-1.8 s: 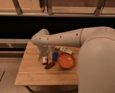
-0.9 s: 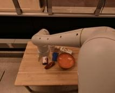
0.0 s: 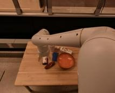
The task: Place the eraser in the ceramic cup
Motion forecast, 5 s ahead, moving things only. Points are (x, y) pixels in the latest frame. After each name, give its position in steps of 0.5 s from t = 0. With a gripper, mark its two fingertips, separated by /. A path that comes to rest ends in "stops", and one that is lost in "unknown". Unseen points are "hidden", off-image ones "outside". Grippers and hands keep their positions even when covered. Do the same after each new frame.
robot's right gripper: (40, 61)/(51, 60) (39, 61)/(50, 59) (35, 60)/(45, 57) (41, 57)/(50, 55) (41, 57)/(50, 55) (43, 57)/(51, 55) (42, 56)/(50, 54) (43, 57)/(52, 55) (43, 56)/(51, 54) (40, 56)/(49, 54) (40, 56)/(46, 55)

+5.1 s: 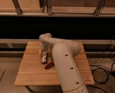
black and white eraser: (45, 58) (43, 59) (45, 52) (47, 46) (48, 40) (48, 37) (49, 35) (51, 36) (51, 37) (51, 37) (50, 38)
robot's right gripper: (41, 56)/(45, 55) (42, 55)/(43, 55) (42, 51)/(43, 51) (42, 43)/(42, 43) (48, 37)/(49, 37) (48, 37)/(48, 36) (48, 30)/(48, 29) (50, 31)/(51, 31) (50, 32)/(50, 32) (49, 32)/(50, 32) (48, 33)/(49, 32)

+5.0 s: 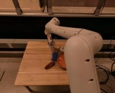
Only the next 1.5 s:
robot's right gripper: (48, 33)/(49, 32) (49, 33)/(50, 32) (46, 35)/(52, 33) (45, 35)/(54, 31)

